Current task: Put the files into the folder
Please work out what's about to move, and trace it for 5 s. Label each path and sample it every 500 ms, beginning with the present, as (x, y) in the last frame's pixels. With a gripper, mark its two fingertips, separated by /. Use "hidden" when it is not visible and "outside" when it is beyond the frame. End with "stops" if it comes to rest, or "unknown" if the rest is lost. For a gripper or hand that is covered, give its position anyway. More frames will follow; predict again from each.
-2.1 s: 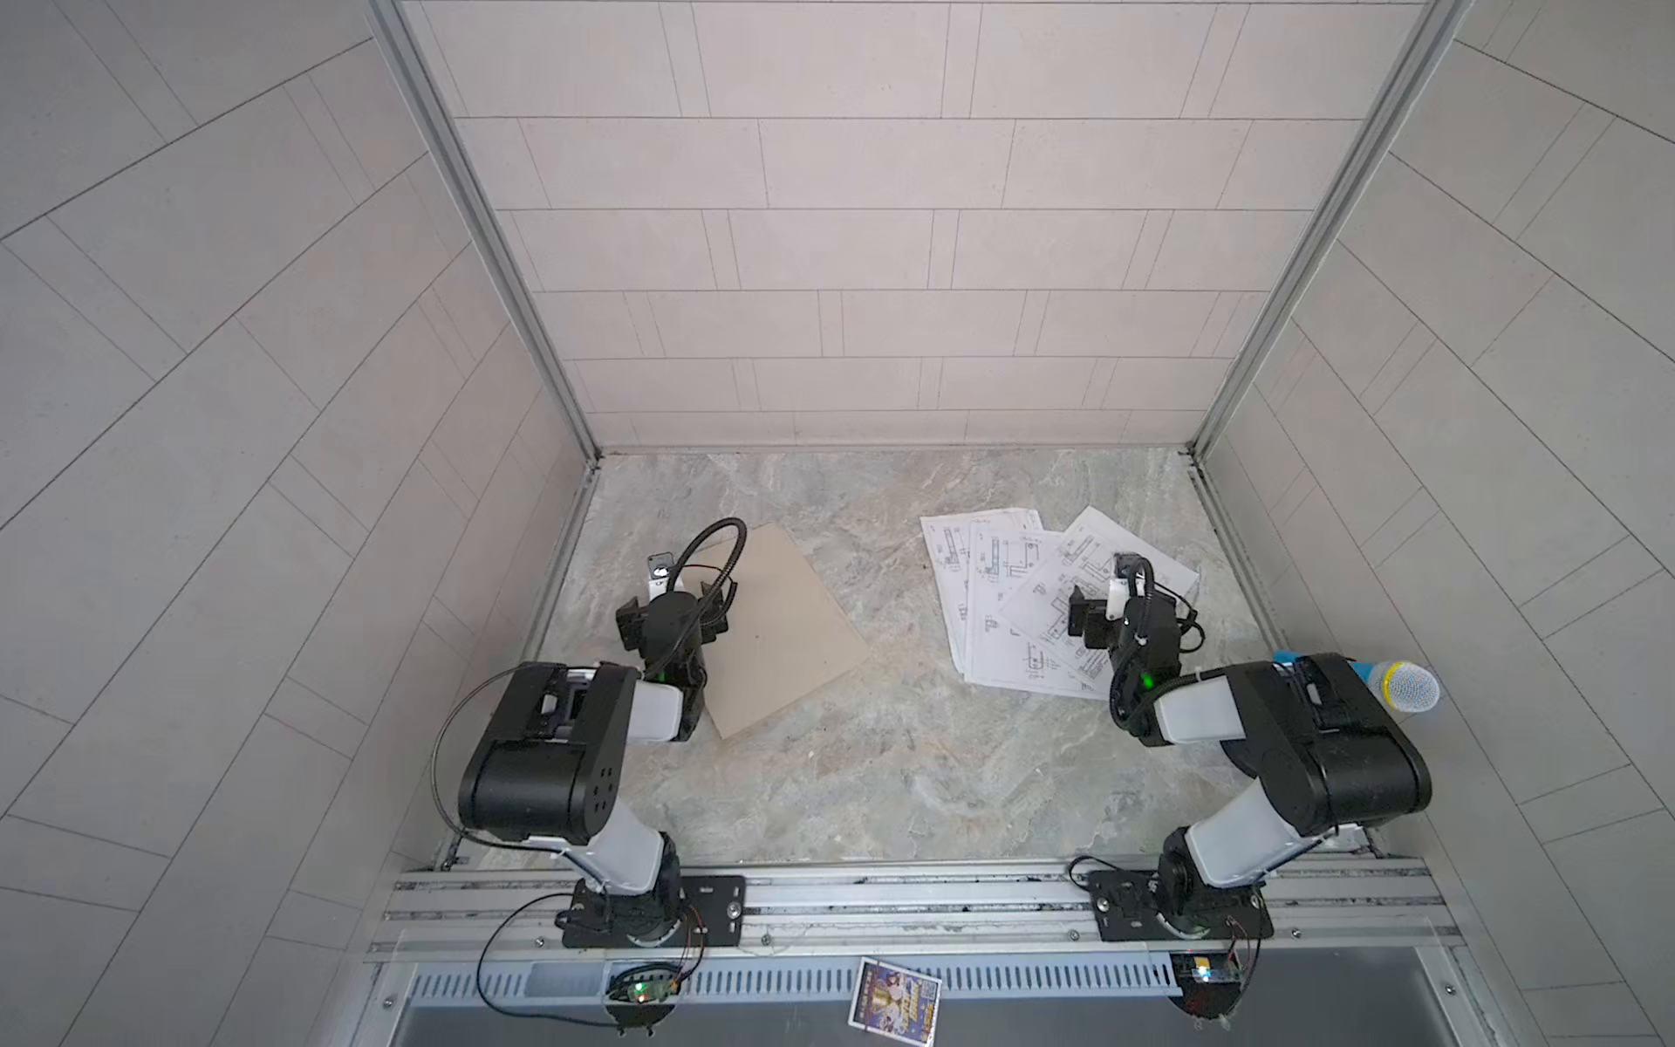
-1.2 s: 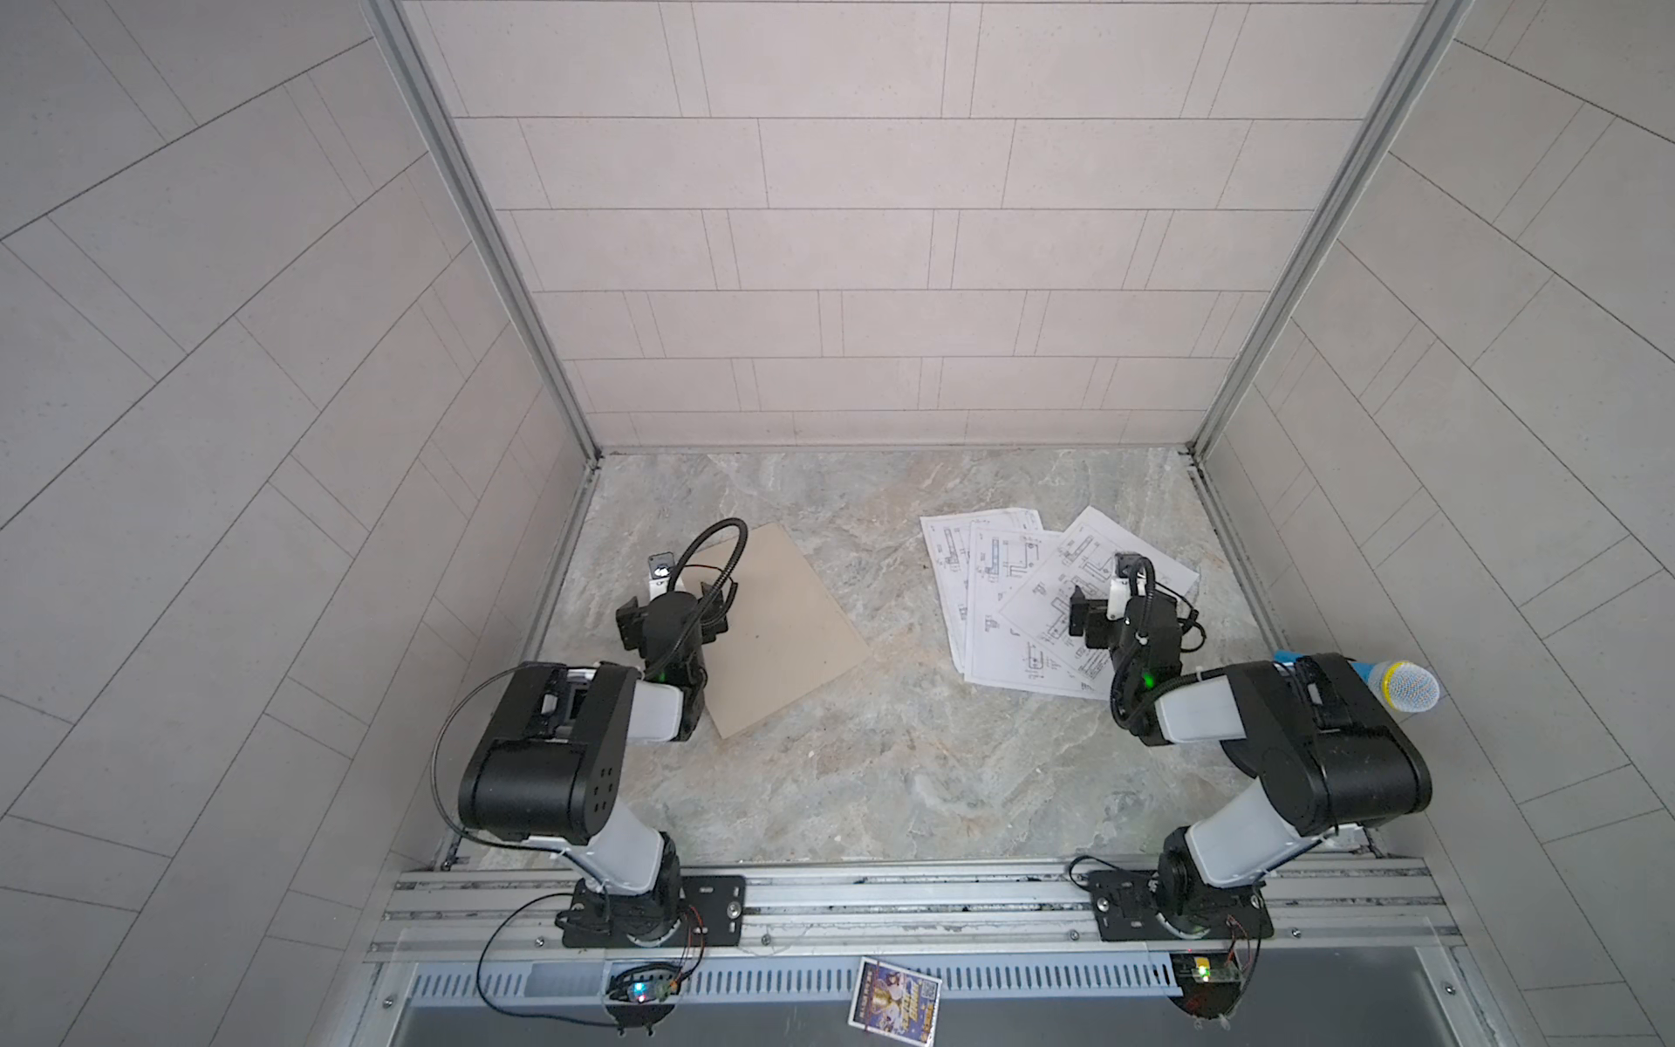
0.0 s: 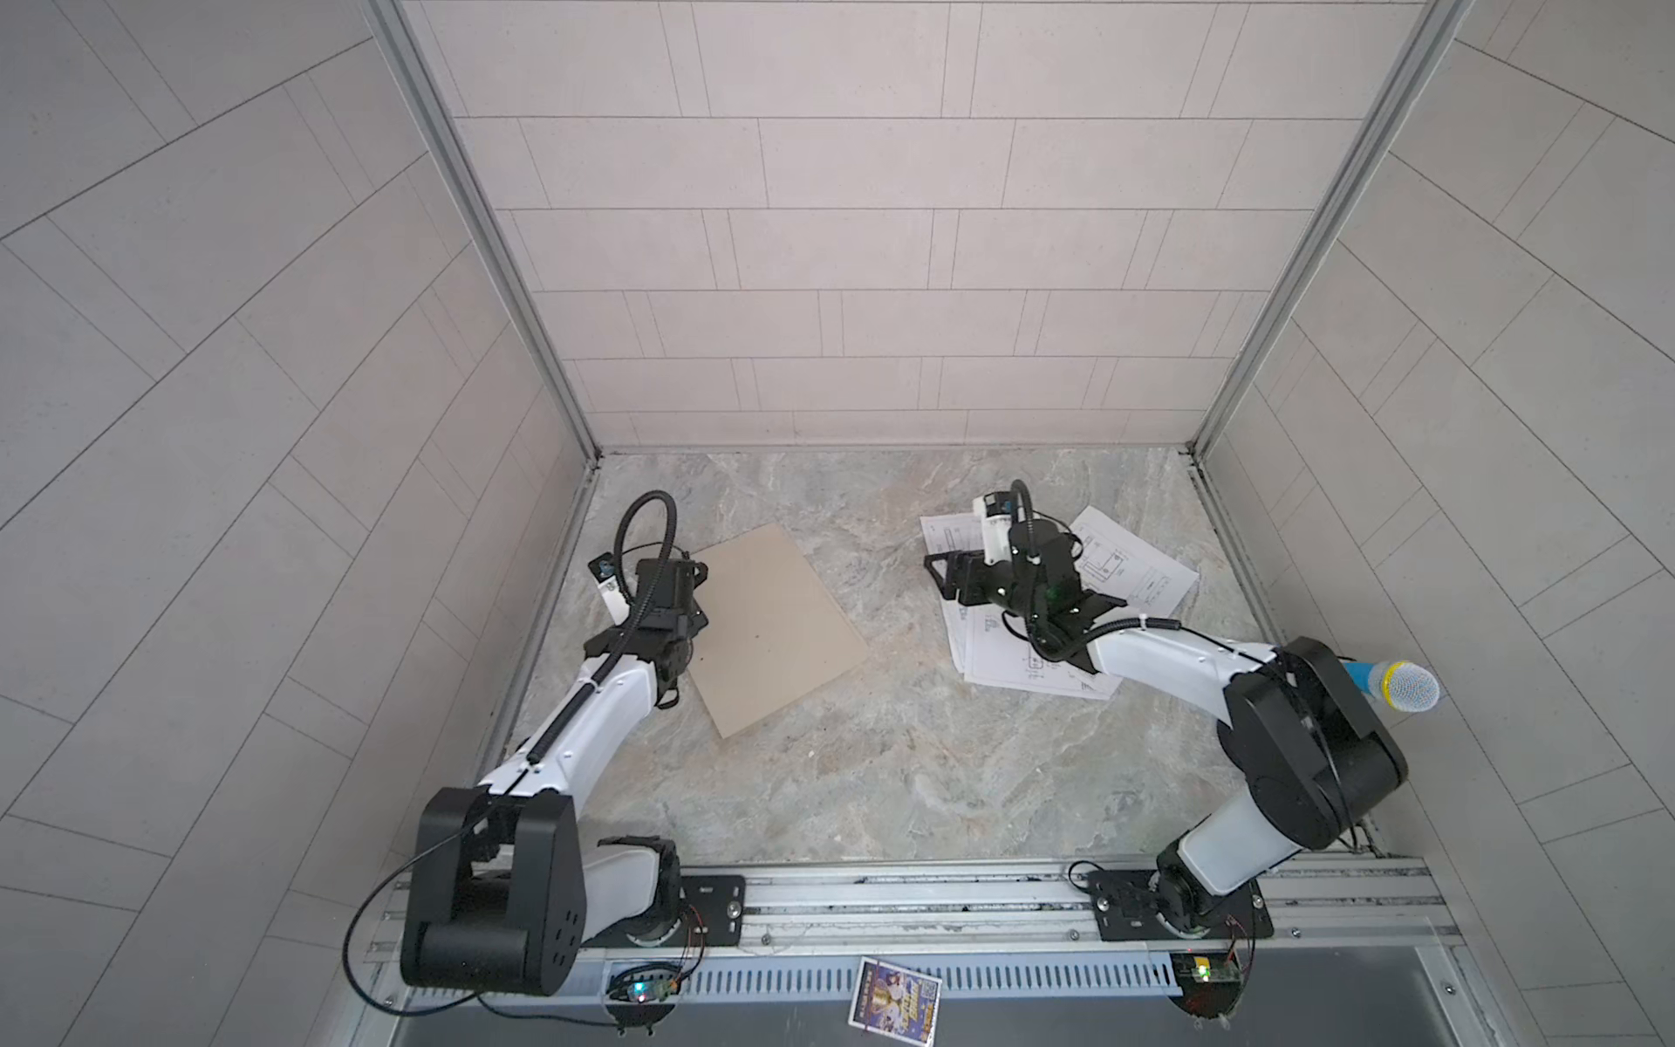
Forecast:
tan cardboard folder: (756, 626) (756, 626) (756, 626) (756, 626) (758, 624) (790, 620) (830, 617) stops
left gripper: (623, 581)/(704, 568) (703, 592)/(729, 622) (722, 597)/(745, 624) (718, 595)/(739, 621) (722, 604)/(743, 628) (755, 597)/(772, 623) (789, 590)/(802, 620) (798, 594)/(811, 626) (798, 598)/(811, 632) stops
right gripper: (924, 560)/(942, 594) (848, 589)/(863, 613) (838, 614)/(854, 631) (831, 625)/(850, 640) (830, 623)/(848, 639) (852, 639)/(870, 654) (887, 653)/(904, 669) (902, 652)/(919, 667) (895, 651)/(913, 666) (890, 648)/(905, 661) (890, 638)/(900, 649)

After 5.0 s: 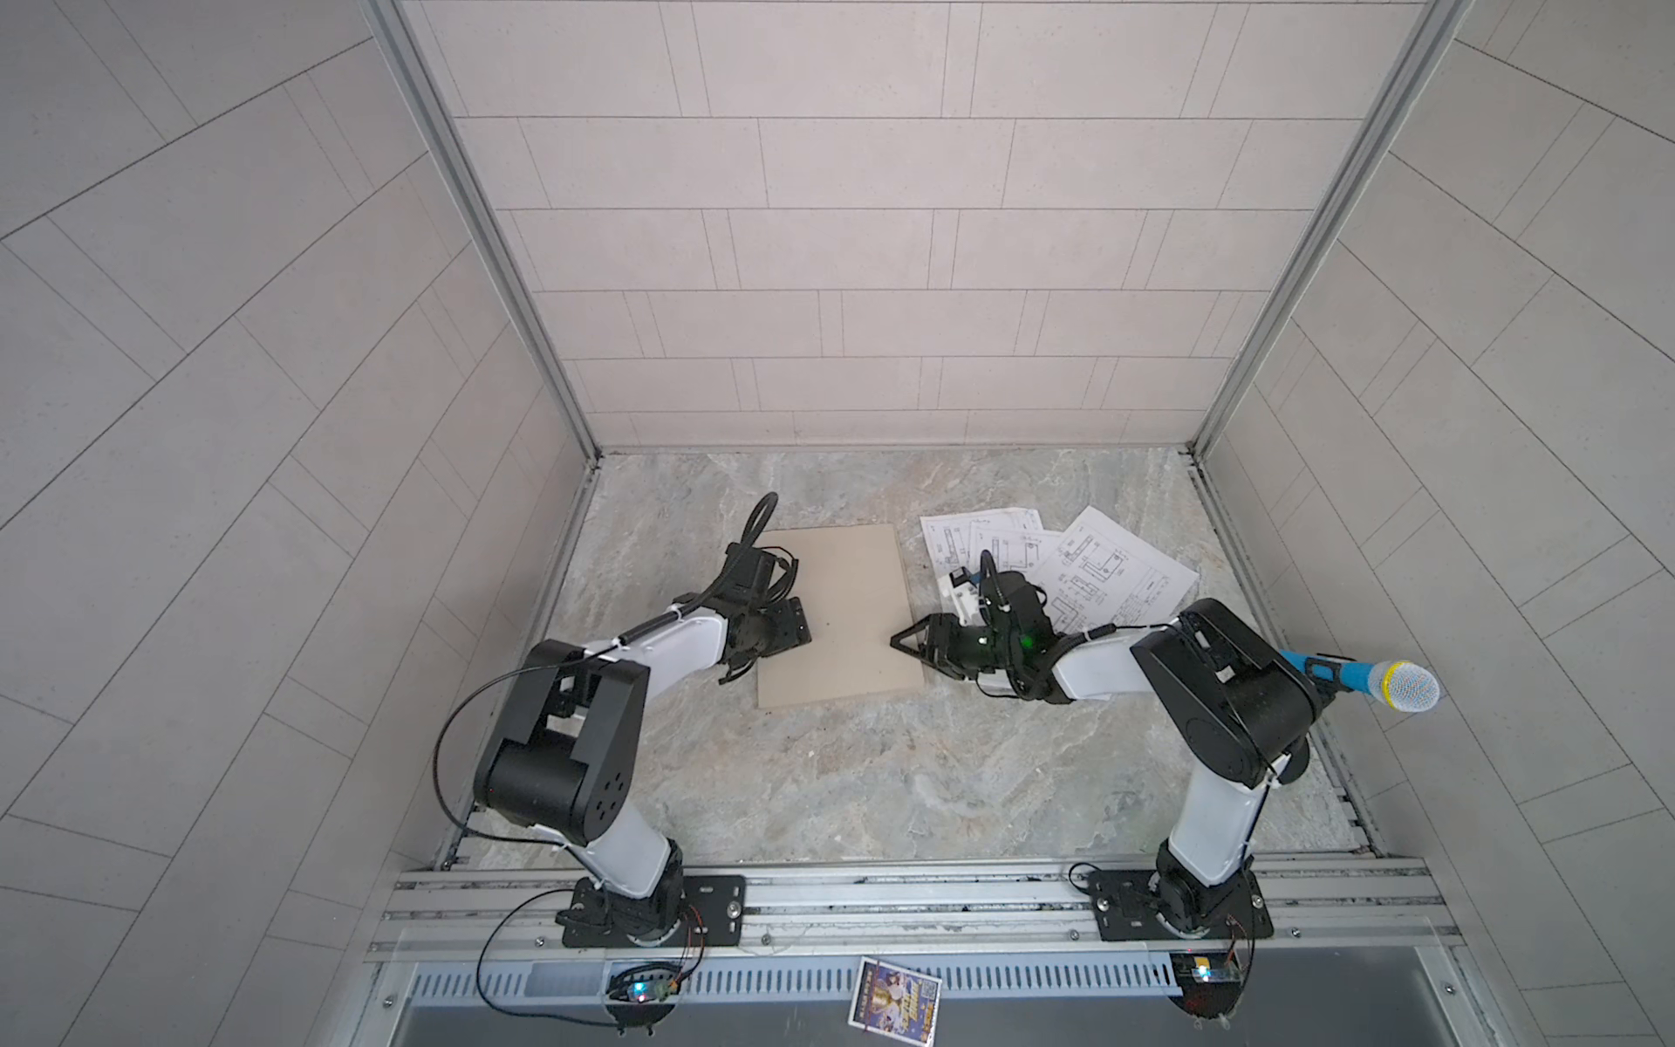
tan cardboard folder: (837, 615) (845, 610) (850, 600) (848, 593) (840, 592) (828, 595) (807, 604) (790, 625) stops
left gripper: (798, 607)/(809, 641) (801, 605)/(814, 636) (770, 572)/(789, 599) (724, 532)/(751, 556) (708, 532)/(739, 556) (684, 540)/(719, 562) (650, 556)/(689, 573) (623, 587)/(664, 599) (638, 611)/(674, 628) (659, 602)/(694, 626) (720, 599)/(750, 626)
right gripper: (890, 639)/(900, 649) (895, 636)/(903, 647) (881, 618)/(886, 636) (855, 597)/(860, 630) (827, 592)/(842, 630) (789, 605)/(811, 646) (743, 634)/(775, 672) (690, 698)/(724, 732) (749, 722)/(785, 756) (807, 654)/(837, 688) (824, 625)/(853, 659)

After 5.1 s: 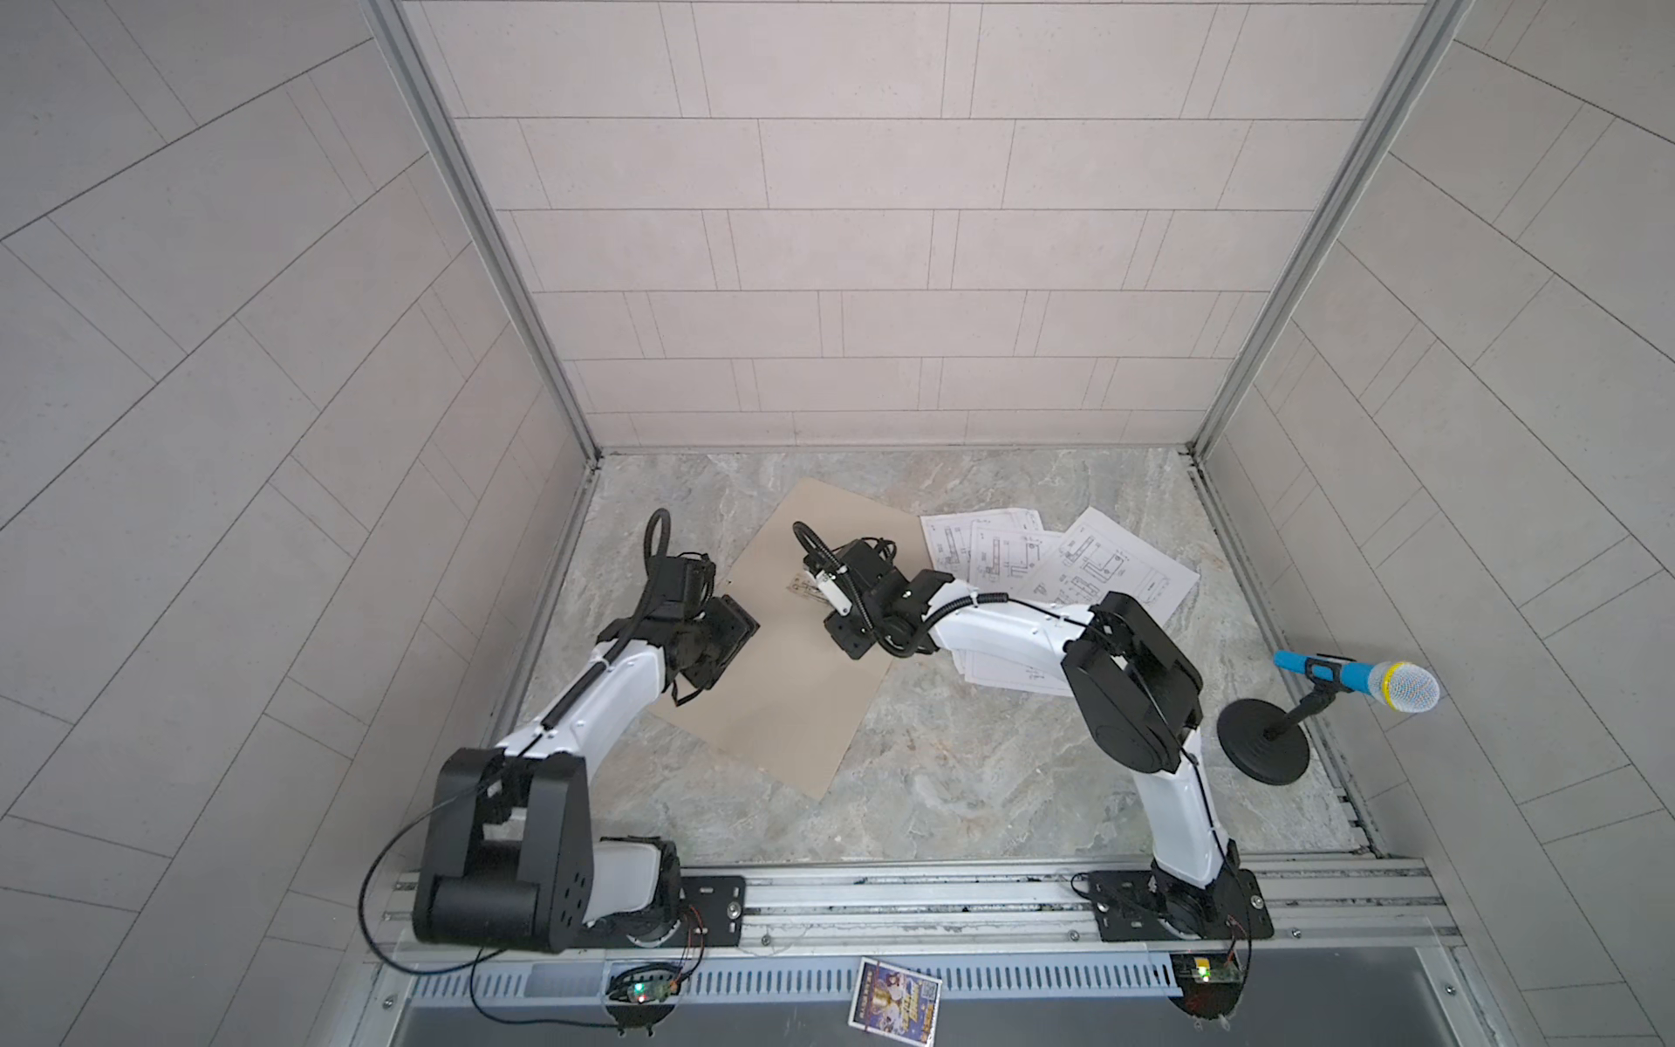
tan cardboard folder: (793, 633) (793, 633) (797, 626) (819, 618) (844, 619) (853, 623) (866, 630) (875, 638) stops
stack of white printed papers: (1021, 602) (1021, 602) (1021, 602) (1023, 606) (1027, 611) (1031, 614) (1041, 619) (1051, 624) stops
left gripper: (730, 599)/(759, 626) (767, 567)/(788, 588) (786, 556)/(803, 576) (814, 552)/(825, 572) (841, 556)/(848, 574) (856, 569)/(864, 585) (879, 589)/(885, 601) (893, 597)/(898, 609) (907, 584)/(910, 600) (996, 567)/(1002, 590) (1051, 594)/(1053, 625)
right gripper: (824, 623)/(853, 657) (818, 607)/(847, 640) (820, 607)/(849, 637) (832, 621)/(858, 650) (850, 633)/(872, 661) (868, 626)/(889, 652) (935, 619)/(953, 644) (1012, 624)/(1025, 647) (1035, 630)/(1047, 654) (1089, 633)/(1097, 654) (1132, 661)/(1140, 673)

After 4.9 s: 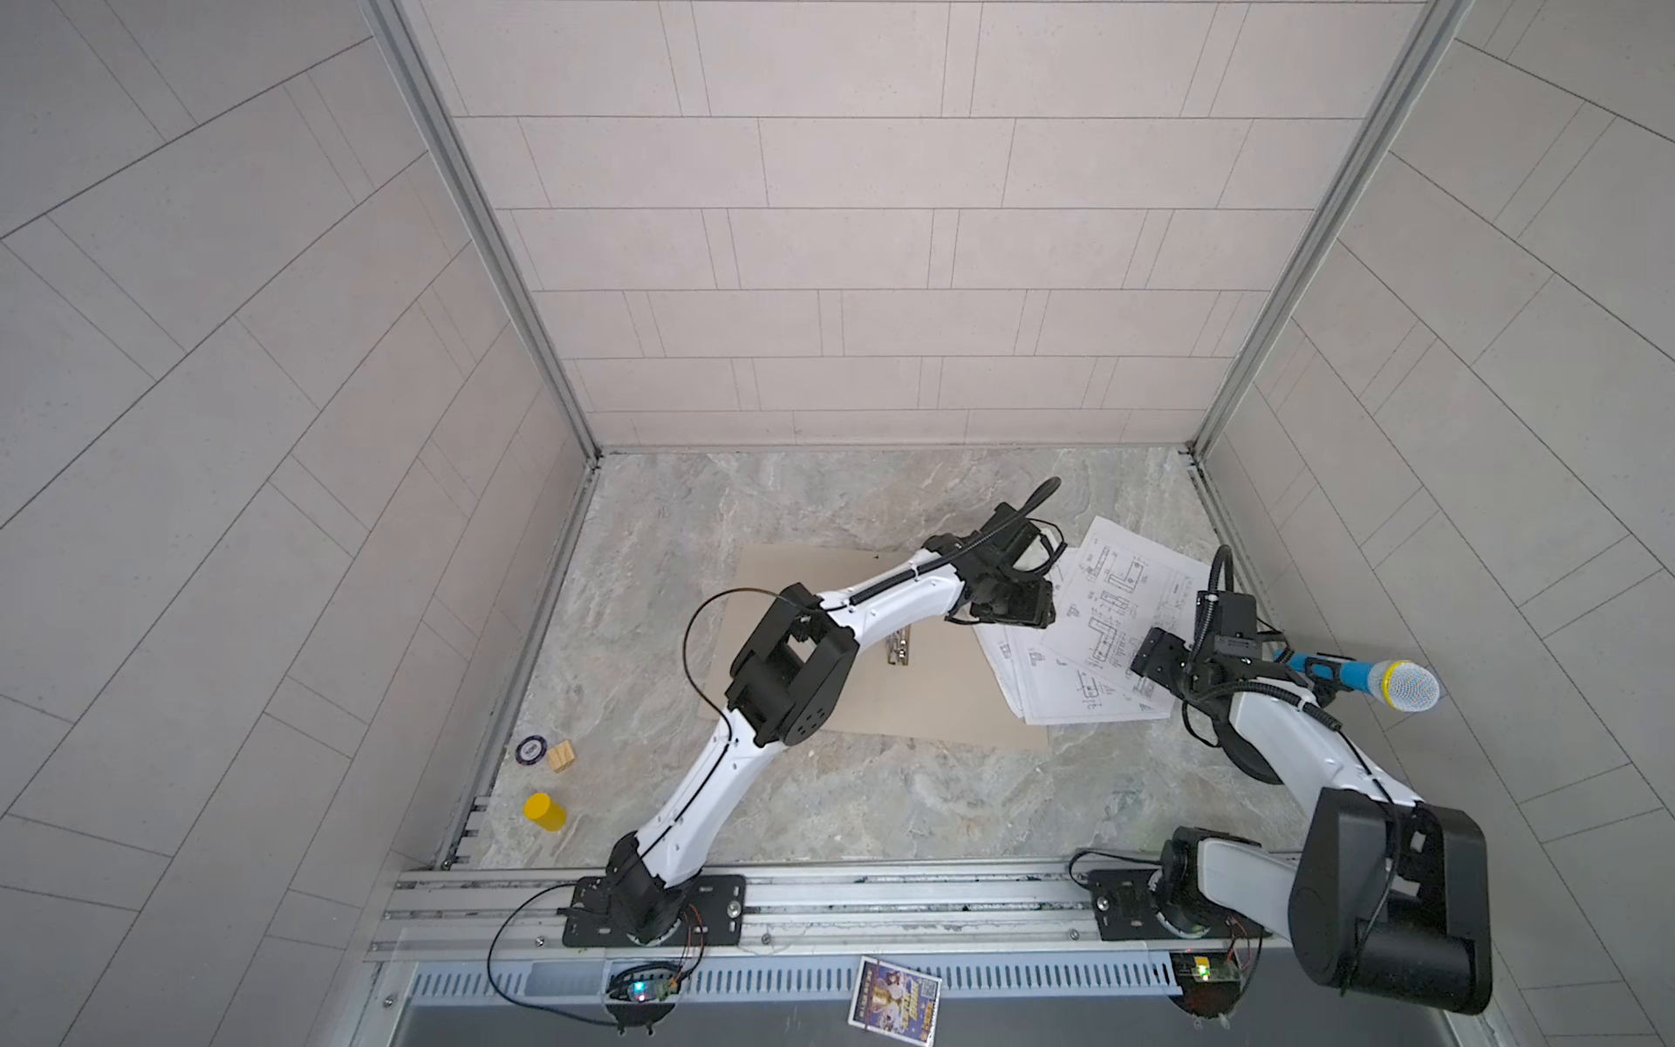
white sheet with technical drawings: (1123, 602) (1123, 602) (1123, 596) (1123, 594) (1123, 593) (1123, 592) (1124, 592) (1125, 592) (1125, 589) (1125, 589) (1079, 555)
left gripper: (1050, 592)/(1052, 623) (1055, 599)/(1057, 631) (1056, 597)/(1061, 629) (1054, 590)/(1065, 619) (1051, 584)/(1068, 608) (1050, 584)/(1068, 605) (1047, 580)/(1065, 600) (1045, 577)/(1063, 595) (1053, 578)/(1065, 592) (1053, 593)/(1059, 602) (1019, 555)/(1022, 563)
right gripper: (1133, 662)/(1141, 675) (1128, 657)/(1136, 667) (1118, 642)/(1130, 658) (1110, 636)/(1125, 654) (1110, 636)/(1125, 654) (1110, 636)/(1125, 654) (1110, 636)/(1125, 654) (1110, 636)/(1125, 654) (1110, 636)/(1125, 654) (1108, 636)/(1125, 654) (1097, 621)/(1117, 644)

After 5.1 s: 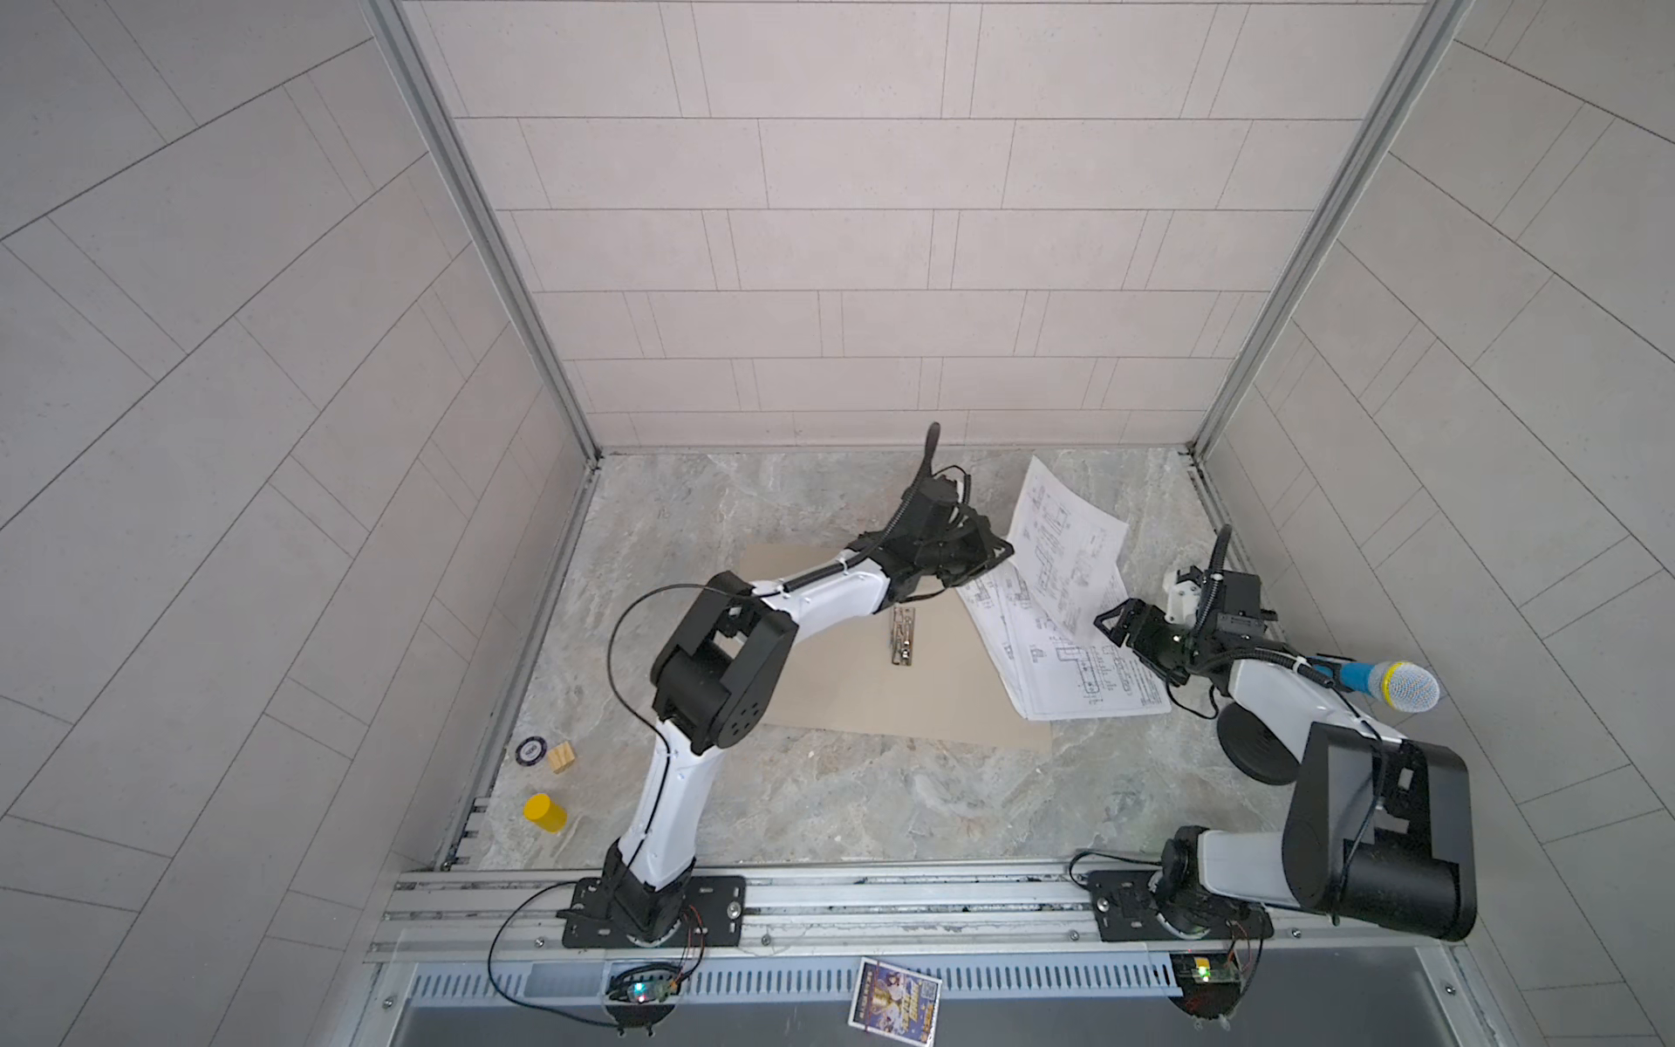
white sheet with technical drawings: (1068, 547) (978, 555) (939, 560) (928, 572) (912, 582) (909, 586) (903, 586) (895, 582) (884, 559) (846, 539) (835, 531)
left gripper: (1010, 544)/(1013, 552) (926, 552)/(929, 560) (888, 561)/(890, 568) (874, 578)/(876, 583) (856, 592)/(856, 597) (850, 602)/(851, 607) (843, 615)/(845, 620) (813, 613)/(806, 635) (728, 588)/(744, 615) (732, 610)/(750, 635) (742, 630)/(755, 646)
right gripper: (1094, 618)/(1115, 641) (1019, 627)/(1049, 658) (976, 628)/(1004, 665) (956, 611)/(980, 645) (945, 589)/(973, 623) (937, 576)/(964, 606) (937, 571)/(947, 584) (934, 564)/(939, 572) (915, 536)/(918, 543) (877, 520)/(880, 526) (863, 511)/(865, 519)

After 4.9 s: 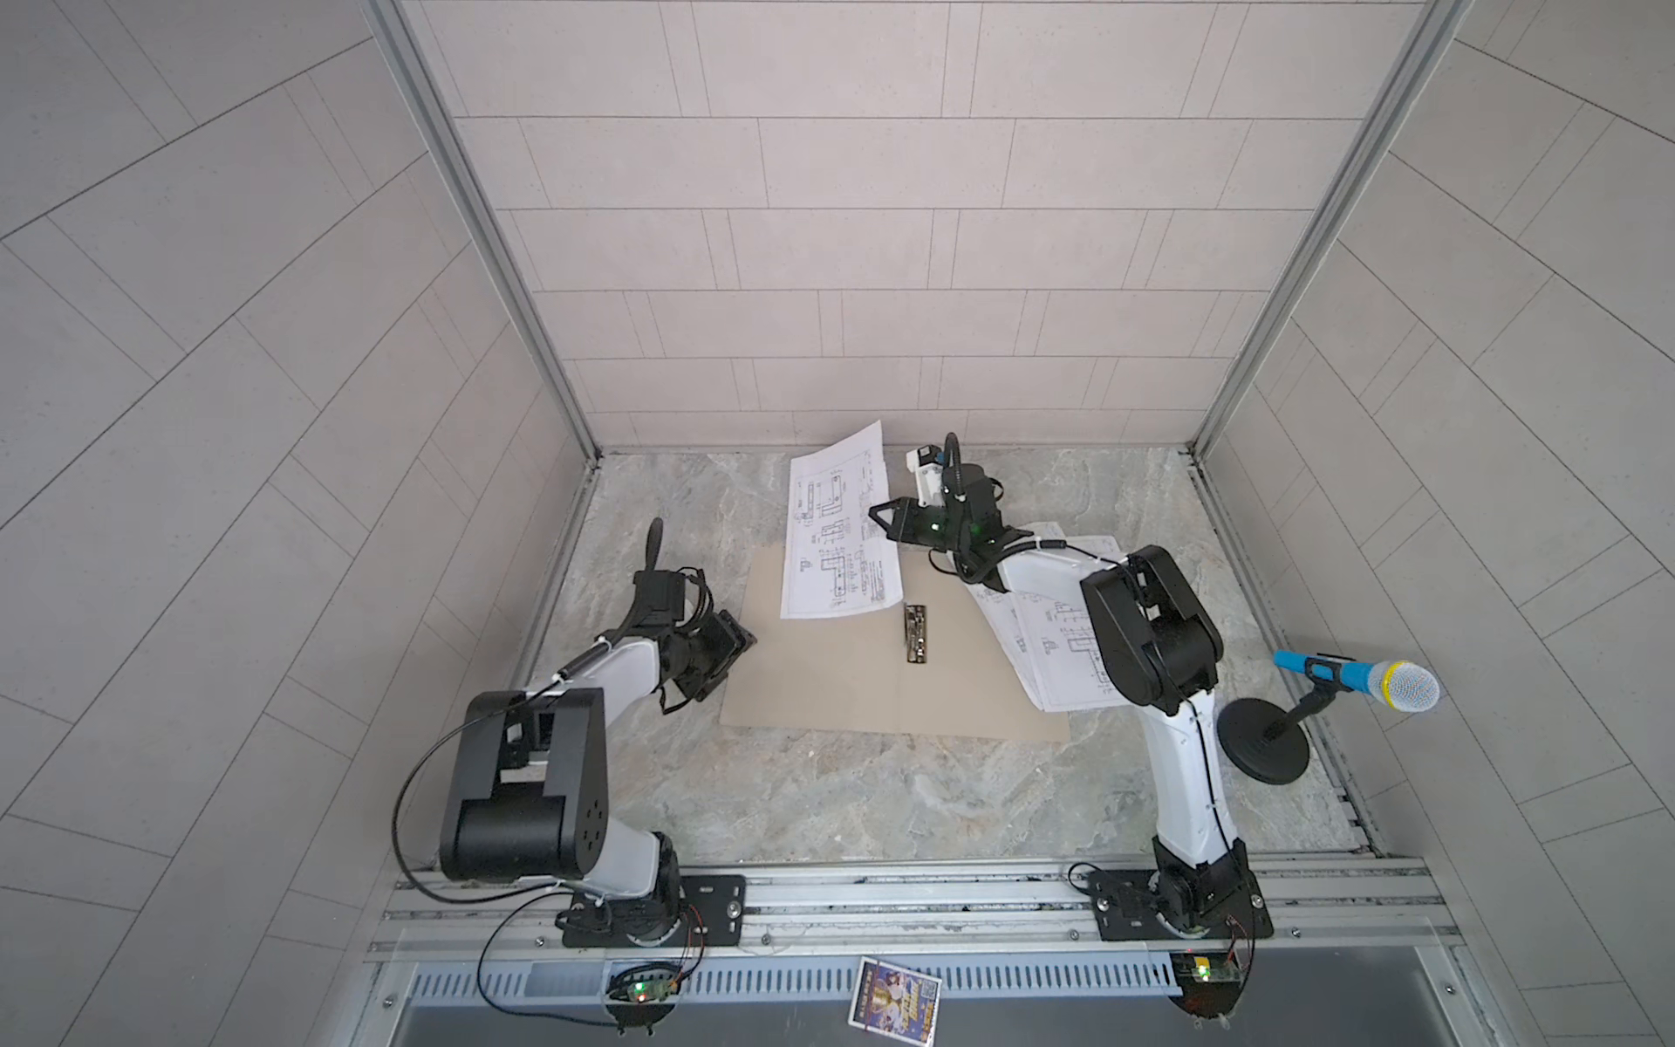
white sheet with technical drawings: (840, 529) (820, 538) (811, 541) (806, 550) (811, 573) (809, 581) (811, 587) (809, 594) (808, 603) (807, 612) (808, 623)
left gripper: (738, 623)/(754, 641) (749, 642)/(757, 652) (751, 637)/(759, 645) (746, 644)/(725, 688) stops
right gripper: (869, 508)/(872, 516) (847, 519)/(849, 527) (837, 521)/(839, 528) (832, 526)/(835, 534) (837, 550)/(840, 558) (840, 558)/(843, 565) (840, 566)/(843, 574) (840, 573)/(842, 580) (837, 582)/(840, 588) (839, 591)/(841, 599) (842, 602)/(845, 610)

